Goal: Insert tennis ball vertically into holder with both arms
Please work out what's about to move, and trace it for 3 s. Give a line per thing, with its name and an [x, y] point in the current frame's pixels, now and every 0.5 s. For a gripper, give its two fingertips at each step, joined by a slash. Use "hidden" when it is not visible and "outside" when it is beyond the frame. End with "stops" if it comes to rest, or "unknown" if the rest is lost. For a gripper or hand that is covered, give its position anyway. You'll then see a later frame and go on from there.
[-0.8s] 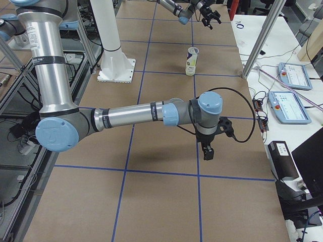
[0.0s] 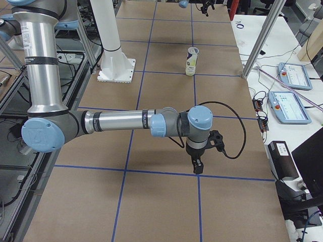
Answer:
robot's left gripper: [213, 11]/[207, 18] [201, 4]/[197, 9] outside/[188, 2] outside/[182, 1] outside/[178, 1] stops
robot's right gripper: [191, 154]/[196, 171] [188, 158]/[193, 175] [186, 159]/[190, 177] [184, 160]/[189, 178] [184, 160]/[189, 178] [183, 161]/[187, 179] [180, 163]/[183, 181]

